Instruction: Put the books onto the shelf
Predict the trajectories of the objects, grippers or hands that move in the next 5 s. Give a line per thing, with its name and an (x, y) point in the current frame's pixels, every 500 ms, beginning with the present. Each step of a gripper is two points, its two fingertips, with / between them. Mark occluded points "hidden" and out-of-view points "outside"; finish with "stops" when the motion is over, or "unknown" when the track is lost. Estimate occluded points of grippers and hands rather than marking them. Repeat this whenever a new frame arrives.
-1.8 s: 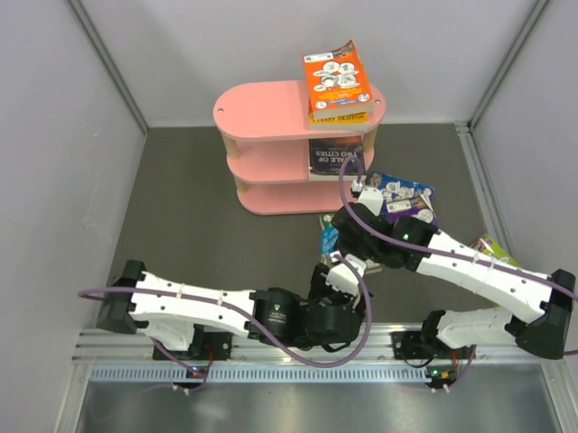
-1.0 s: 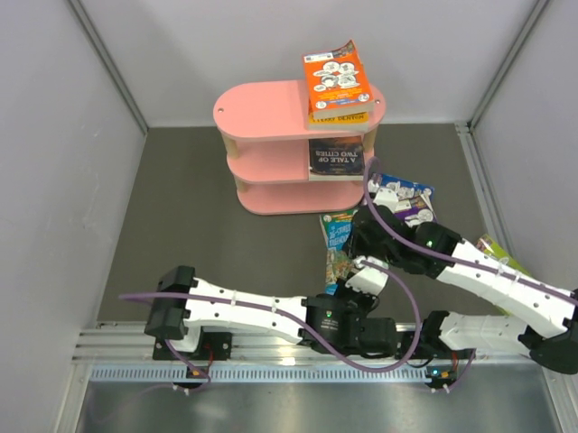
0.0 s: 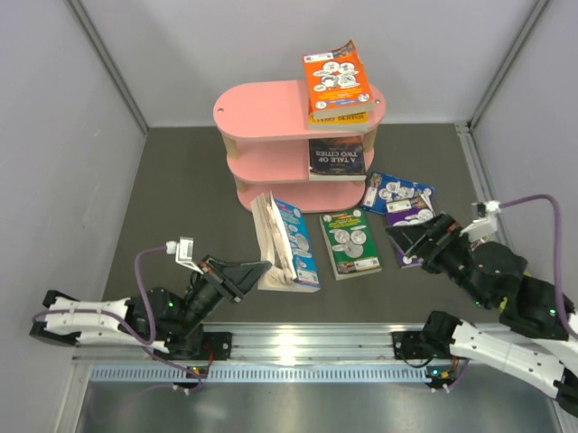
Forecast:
light blue book: (286, 244) (303, 238) (298, 231) (297, 229) (295, 227) (301, 223) (306, 217) (318, 212) (323, 197) (326, 180) (335, 169)
robot's left gripper: (268, 262)/(269, 262) (283, 260)/(284, 262) (277, 253)/(277, 254) (276, 250)/(276, 251) (282, 250)/(283, 250) (284, 239)/(284, 239) (285, 239)/(285, 238) (287, 219)/(294, 215) (302, 214)/(311, 212) (286, 218)/(293, 216) (275, 221)/(281, 218)
robot's right gripper: (387, 227)/(406, 240) (319, 255)/(332, 268) (339, 246)/(341, 262) (334, 245)/(333, 261) (330, 238)/(329, 253) (328, 243)/(327, 247) (332, 235)/(332, 238) (346, 206)/(348, 210) (353, 190)/(354, 194) (360, 177)/(359, 181) (369, 162)/(366, 166)

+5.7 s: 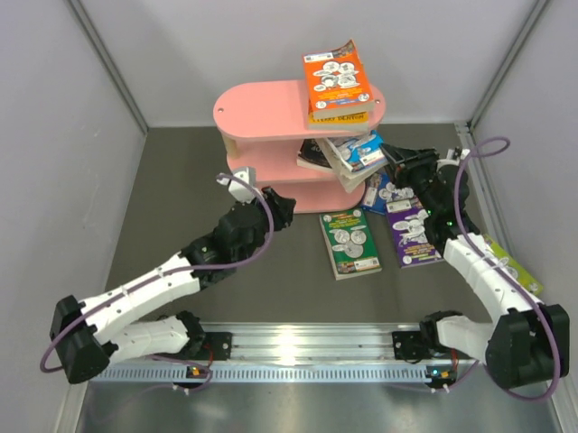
light blue book: (349, 152) (341, 151) (341, 152) (342, 153) (343, 156) (345, 159) (351, 163) (353, 161) (346, 151) (335, 141) (338, 139)
robot's left gripper: (279, 202)/(292, 200) (270, 179)/(276, 178) (277, 165)/(277, 164) (294, 161)/(295, 161) (286, 155)/(286, 155) (291, 144)/(292, 144) (305, 160)/(306, 160) (312, 168)/(313, 168) (306, 175)/(307, 175) (279, 184)/(281, 184) (260, 199)/(262, 200)
robot's right gripper: (382, 145)/(382, 150) (373, 151)/(373, 156) (372, 155)/(373, 159) (373, 157)/(374, 161) (376, 159)/(376, 163) (379, 161)/(379, 165) (385, 162)/(385, 167) (389, 162)/(390, 166) (374, 138)/(374, 143) (359, 131)/(361, 136) (360, 130)/(366, 150)

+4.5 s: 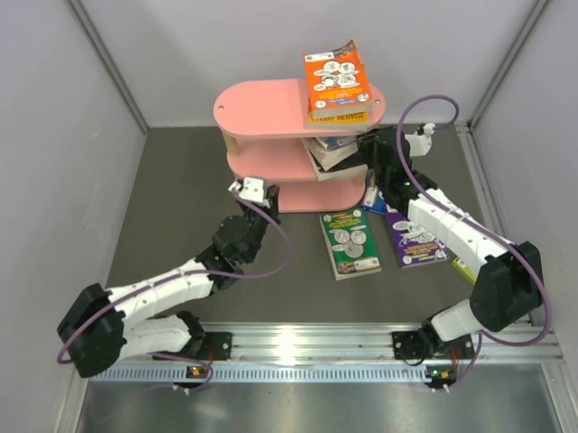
dark green book: (350, 244) (350, 244) (350, 244) (350, 243) (349, 242) (349, 244) (348, 255) (348, 266) (350, 269) (354, 260) (363, 232)
robot's left gripper: (276, 186)/(278, 186) (260, 199)/(262, 200) (259, 201)/(262, 202) (282, 228)/(291, 228) (316, 255)/(325, 251) (333, 256)/(339, 252) (334, 270)/(337, 267) (327, 275)/(330, 273) (326, 271)/(328, 270) (331, 282)/(331, 282) (295, 258)/(314, 255)
robot's right gripper: (359, 131)/(360, 136) (360, 129)/(367, 151) (378, 142)/(391, 169) (368, 187)/(392, 202) (351, 238)/(376, 248) (351, 221)/(361, 228) (353, 234)/(360, 238) (355, 255)/(361, 258) (351, 294)/(354, 296) (361, 278)/(364, 279) (371, 255)/(375, 255)

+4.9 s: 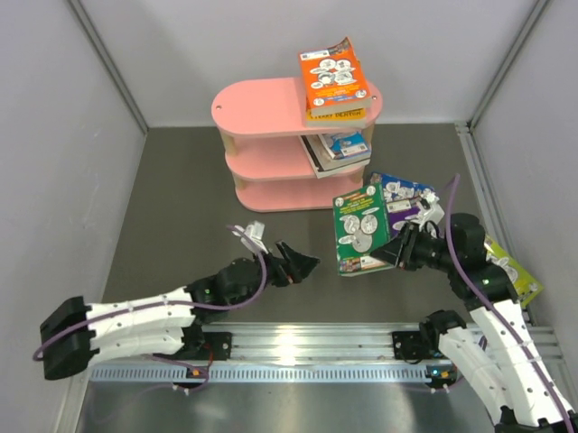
dark green book: (363, 229) (354, 241) (340, 245) (334, 229) (334, 189) (332, 171) (332, 175) stops
purple book: (416, 231) (416, 231) (416, 231) (416, 231) (416, 231) (416, 231) (416, 231) (416, 231) (416, 231) (408, 225) (388, 228)
robot's left gripper: (300, 263)/(319, 259) (306, 253)/(325, 251) (295, 248)/(305, 242) (272, 257)/(284, 251) (268, 262)/(285, 256) (268, 257)/(288, 251) (269, 256)/(289, 250) (274, 261)/(294, 256) (300, 273)/(320, 270) (304, 278)/(325, 275) (315, 278)/(335, 275)
robot's right gripper: (371, 252)/(375, 253) (364, 257)/(367, 258) (353, 263)/(353, 265) (341, 242)/(342, 245) (343, 203)/(343, 207) (340, 180)/(340, 183) (345, 185)/(354, 196) (373, 184)/(391, 196) (419, 222)/(443, 240) (411, 214)/(431, 232) (401, 223)/(405, 227)

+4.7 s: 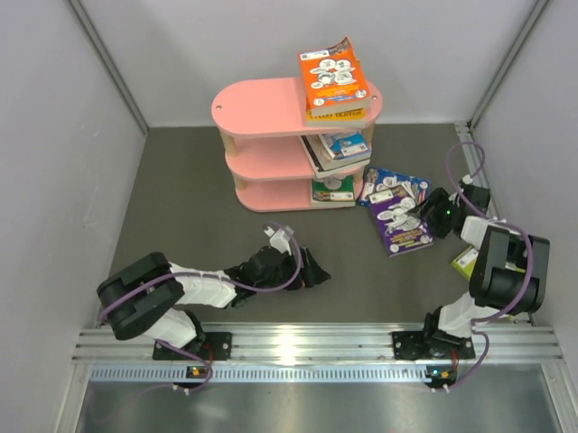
purple book: (400, 220) (376, 234) (362, 231) (350, 223) (339, 208) (329, 183) (326, 173) stops
dark blue book: (394, 191) (395, 191) (395, 192) (395, 192) (396, 192) (396, 192) (395, 192) (395, 193) (395, 193) (395, 193) (388, 208)
robot's left gripper: (310, 279)/(330, 276) (317, 277)/(337, 273) (310, 262)/(331, 258) (278, 257)/(299, 252) (270, 261)/(292, 256) (269, 262)/(292, 257) (267, 263)/(290, 258) (268, 262)/(292, 257) (276, 255)/(299, 249) (283, 263)/(305, 257) (285, 268)/(307, 262)
robot's right gripper: (408, 213)/(421, 225) (388, 232)/(391, 235) (376, 239)/(379, 241) (366, 221)/(367, 224) (354, 208)/(355, 211) (344, 187)/(344, 190) (342, 170)/(342, 175) (356, 174)/(359, 188) (403, 162)/(412, 175) (414, 153)/(421, 166) (404, 163)/(413, 173)

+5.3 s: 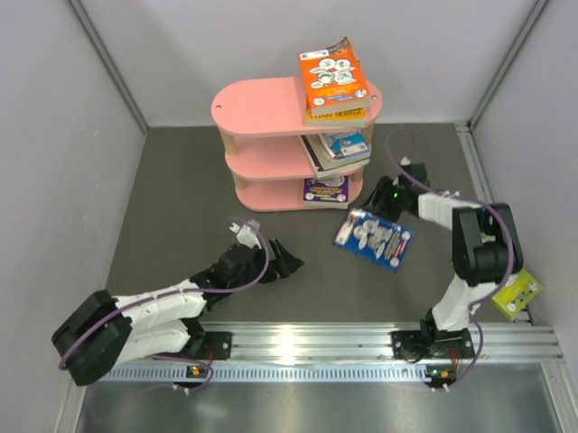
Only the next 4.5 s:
dark blue book: (373, 239) (351, 308) (350, 309) (350, 307) (348, 300) (344, 296) (340, 293) stops
robot's left gripper: (283, 268)/(303, 262) (275, 278)/(294, 272) (310, 315)/(336, 322) (314, 331)/(343, 338) (306, 289)/(332, 285) (300, 282)/(325, 277) (300, 302)/(324, 296) (322, 296)/(333, 287) (308, 288)/(327, 281) (304, 295)/(325, 289)
robot's right gripper: (362, 208)/(373, 215) (359, 248)/(378, 257) (359, 269)/(380, 276) (353, 269)/(372, 275) (342, 283)/(359, 288) (345, 294)/(362, 300) (337, 291)/(354, 298) (339, 290)/(346, 293) (345, 292)/(352, 295) (334, 289)/(338, 294)

